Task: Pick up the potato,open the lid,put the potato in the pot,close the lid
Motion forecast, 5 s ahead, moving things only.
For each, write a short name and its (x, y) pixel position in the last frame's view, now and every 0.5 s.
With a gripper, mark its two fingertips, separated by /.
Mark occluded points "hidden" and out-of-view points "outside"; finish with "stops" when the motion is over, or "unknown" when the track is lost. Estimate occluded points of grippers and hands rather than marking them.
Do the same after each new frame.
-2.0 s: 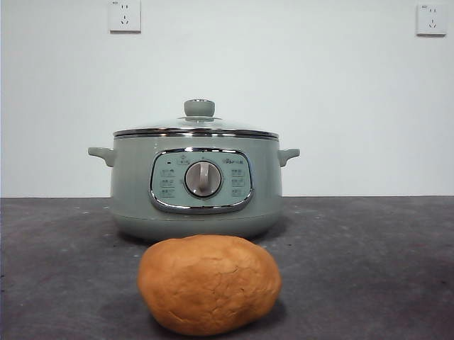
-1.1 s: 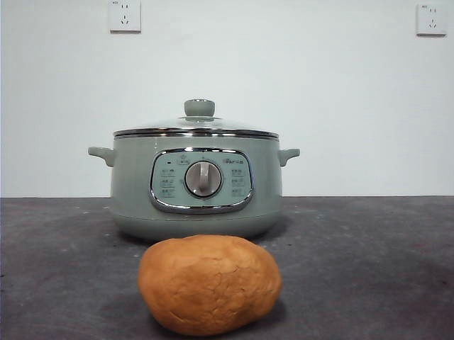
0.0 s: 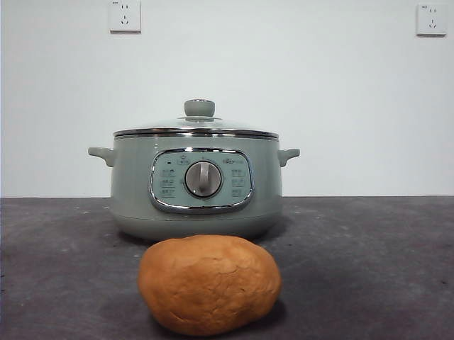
orange-brown potato: (209, 284) (209, 284) (209, 284) (209, 284) (208, 286) (267, 193) (397, 51) (380, 3) (357, 29) stops
left gripper: outside outside outside (1, 99)/(1, 95) outside (60, 83)/(62, 79) (112, 80)/(123, 74) (173, 96)/(218, 76) (186, 110)/(231, 96) (186, 117)/(221, 116) (186, 110)/(217, 113)
right gripper: outside (400, 65)/(408, 70) (272, 156)/(291, 163) (205, 242)/(234, 229) (199, 295)/(229, 273) (250, 212)/(290, 201) (387, 71)/(440, 78) outside (319, 33)/(394, 41) (315, 30)/(393, 40) (315, 29)/(393, 40)

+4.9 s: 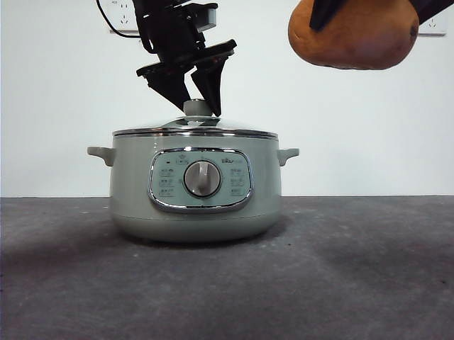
orange-brown potato: (353, 28) (352, 29) (294, 42) hidden hidden hidden hidden hidden hidden hidden hidden
glass lid with green knob: (196, 124) (186, 113) (136, 87) (71, 84) (23, 81) (62, 79) (136, 77) (180, 108) (195, 120) (197, 124) (197, 124)
left gripper: (188, 113)/(219, 116) (178, 96)/(210, 100) (129, 69)/(158, 74) (63, 65)/(95, 71) (16, 63)/(50, 69) (54, 62)/(86, 66) (126, 59)/(159, 59) (172, 93)/(207, 95) (187, 109)/(219, 111) (189, 114)/(220, 116) (184, 118)/(228, 110)
right gripper: (315, 29)/(393, 40) (314, 29)/(392, 41) (259, 45)/(329, 57) (207, 117)/(261, 126) (175, 167)/(219, 174) (197, 100)/(247, 107) (288, 42)/(301, 42) outside outside outside outside

